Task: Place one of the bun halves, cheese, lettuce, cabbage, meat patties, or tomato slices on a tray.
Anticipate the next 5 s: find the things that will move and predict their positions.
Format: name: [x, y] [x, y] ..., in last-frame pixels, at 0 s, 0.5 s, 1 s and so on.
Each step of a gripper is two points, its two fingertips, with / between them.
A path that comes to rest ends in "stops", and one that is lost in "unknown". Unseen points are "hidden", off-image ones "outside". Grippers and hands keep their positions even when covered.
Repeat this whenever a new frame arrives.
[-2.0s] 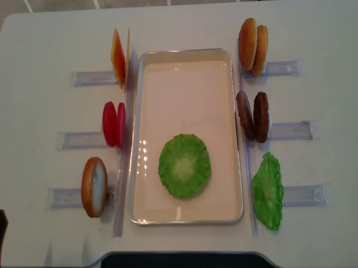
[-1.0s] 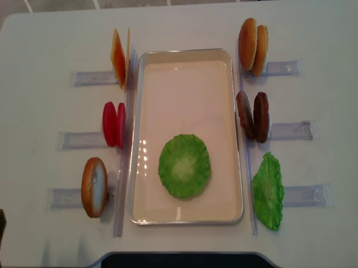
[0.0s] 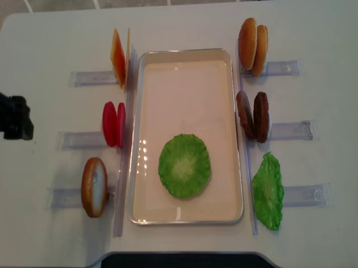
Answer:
red tomato slice: [121, 125] [121, 125] [121, 125] [121, 125] [121, 125] [121, 125] [121, 125] [120, 125] [120, 126] [126, 115] [168, 116]
black robot gripper: [6, 138]/[29, 138] [11, 122]/[35, 122] [16, 107]/[40, 106] [22, 92]/[46, 89] [53, 100]/[77, 99] [86, 110]/[109, 110] [107, 117]/[128, 118] [111, 121]/[126, 121] [115, 124]/[123, 125] [122, 116]/[127, 116] [162, 119]/[166, 117]

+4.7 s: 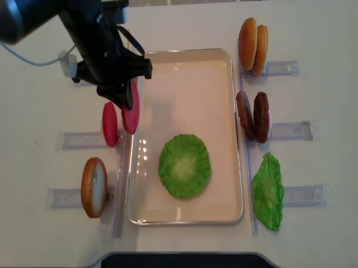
red tomato slice: [130, 108] [195, 124] [200, 157] [196, 155] [195, 160] [190, 160] [186, 162] [182, 164] stops
black robot gripper: [126, 109]/[131, 108] [188, 128]/[192, 124] [192, 162]/[196, 159] [190, 159]/[194, 156] [189, 164]/[193, 161] [183, 163]/[187, 160] [174, 159]/[185, 156] [163, 153]/[183, 151] [142, 119]/[170, 121] [80, 66]/[114, 71] [19, 50]/[55, 54]

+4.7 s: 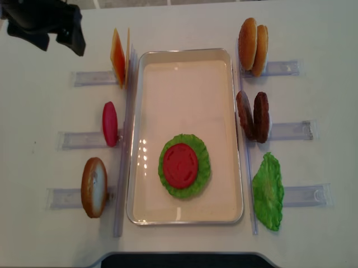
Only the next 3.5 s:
black robot gripper: [46, 50]/[82, 55] [0, 53]/[36, 57] [0, 116]/[31, 116] [1, 178]/[26, 175] [1, 241]/[21, 234] outside outside outside

